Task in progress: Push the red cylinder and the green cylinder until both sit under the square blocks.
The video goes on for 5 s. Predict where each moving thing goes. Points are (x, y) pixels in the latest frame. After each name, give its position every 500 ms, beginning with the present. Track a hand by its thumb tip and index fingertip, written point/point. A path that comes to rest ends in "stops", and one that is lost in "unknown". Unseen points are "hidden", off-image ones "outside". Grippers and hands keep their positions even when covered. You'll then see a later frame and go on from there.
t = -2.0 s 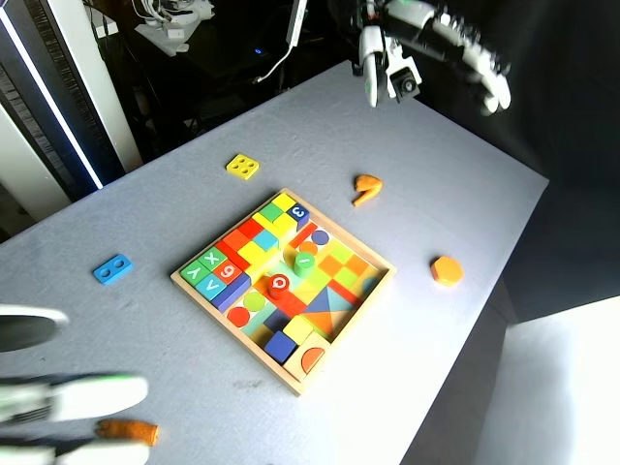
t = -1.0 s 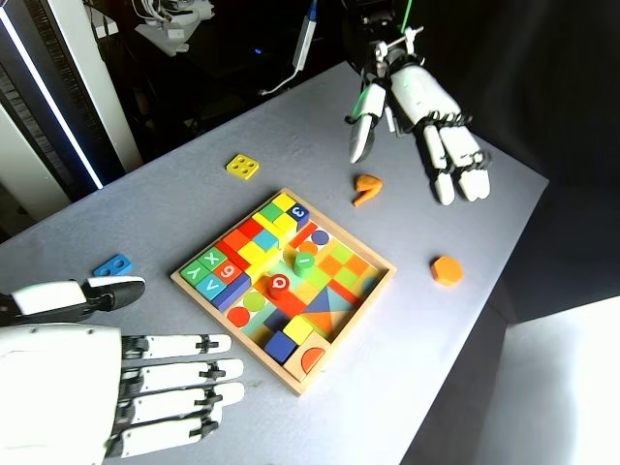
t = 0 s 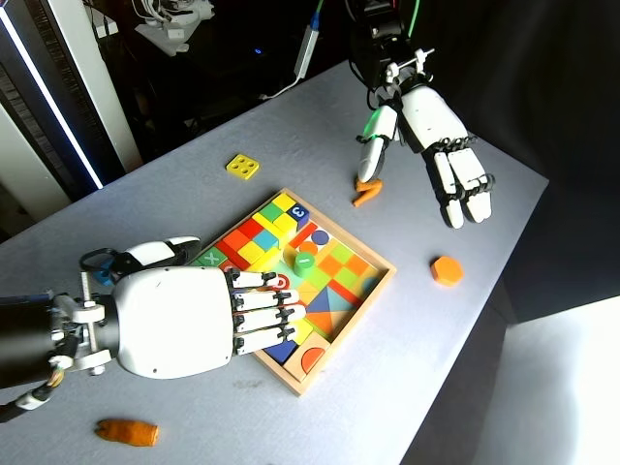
left robot hand: (200, 245)/(277, 280) (206, 240)/(278, 265) (215, 239)/(284, 264) (218, 246)/(287, 272) (218, 251)/(287, 275) (218, 252)/(285, 276) (220, 248)/(287, 272) stops
right robot hand: (362, 180)/(456, 227) (367, 186)/(454, 231) stops

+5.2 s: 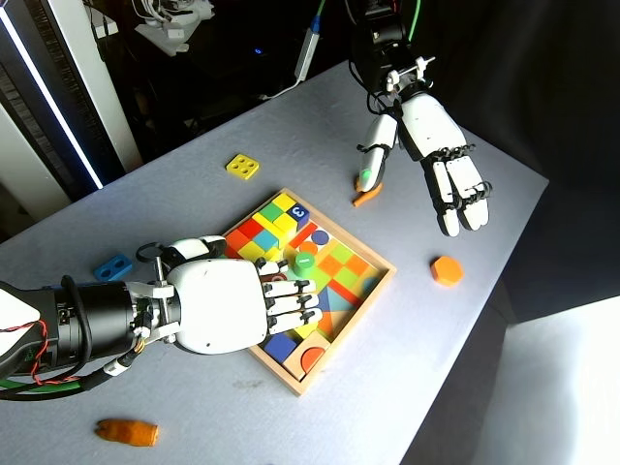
red cylinder with letter Q: (278, 286) (278, 286) (272, 289) (265, 293) (259, 296) (249, 301) (241, 305) (236, 307) stops
left robot hand: (225, 244)/(287, 266) (226, 254)/(288, 274) (221, 256)/(282, 278) (216, 258)/(275, 282) (211, 260)/(269, 286) (201, 264)/(260, 292) (193, 267)/(253, 295) (187, 267)/(247, 295) (182, 268)/(243, 296) stops

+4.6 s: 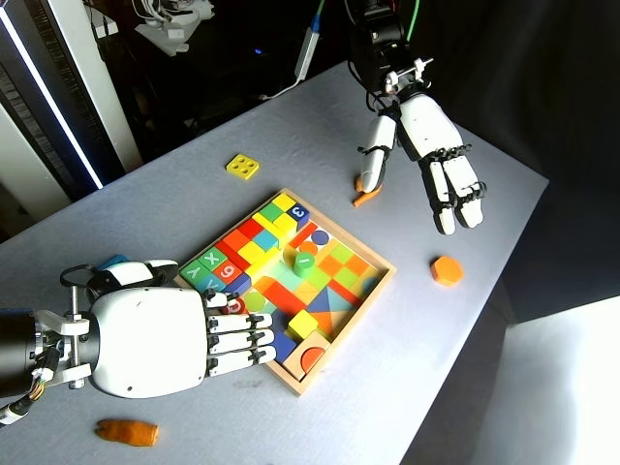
left robot hand: (177, 268)/(237, 298) (183, 265)/(243, 296) (199, 248)/(263, 276) (213, 227)/(274, 250) (228, 209)/(287, 227) (243, 210)/(302, 227) (253, 217)/(313, 234) (259, 217)/(317, 234) (260, 217)/(318, 234) (257, 219)/(316, 235) (259, 223)/(314, 240)
right robot hand: (367, 191)/(449, 232) (365, 191)/(450, 233) (367, 191)/(448, 234) (365, 195)/(447, 238) (362, 201)/(445, 243) (372, 217)/(443, 253) (367, 218)/(437, 257) (366, 220)/(440, 257) (369, 222)/(439, 259) (366, 228)/(436, 266) (364, 227)/(437, 266)

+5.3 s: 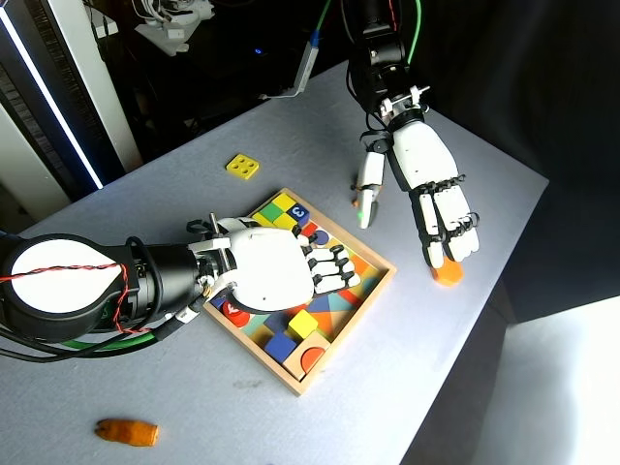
left robot hand: (260, 225)/(314, 242) (261, 229)/(315, 249) (258, 231)/(313, 251) (254, 232)/(309, 252) (248, 233)/(303, 254) (242, 235)/(295, 256) (233, 239)/(287, 260) (224, 243)/(279, 263) (216, 246)/(271, 267) (207, 249)/(264, 272) (202, 251)/(259, 274)

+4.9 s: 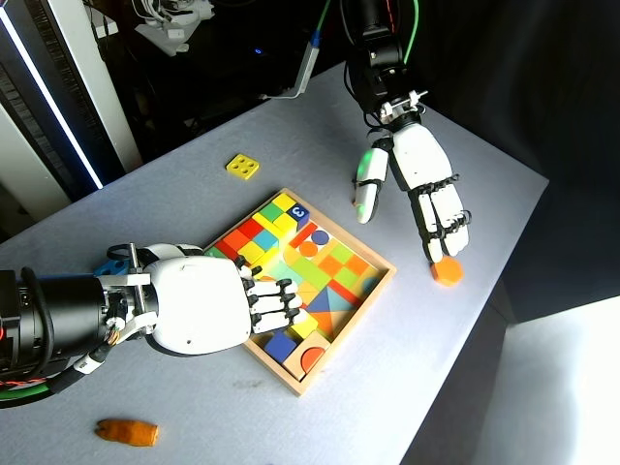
left robot hand: (202, 251)/(260, 274) (201, 250)/(257, 274) (201, 250)/(257, 274) (201, 250)/(257, 273) (204, 245)/(262, 268) (204, 248)/(277, 282) (203, 254)/(294, 301) (119, 256)/(196, 307) (42, 254)/(43, 295) outside outside
right robot hand: (362, 222)/(436, 261) (362, 221)/(436, 260) (361, 220)/(436, 260) (362, 220)/(436, 260) (362, 220)/(435, 260) (366, 208)/(442, 245) (370, 193)/(452, 227) (372, 125)/(484, 142) (365, 57)/(506, 52) (362, 38)/(508, 13) outside

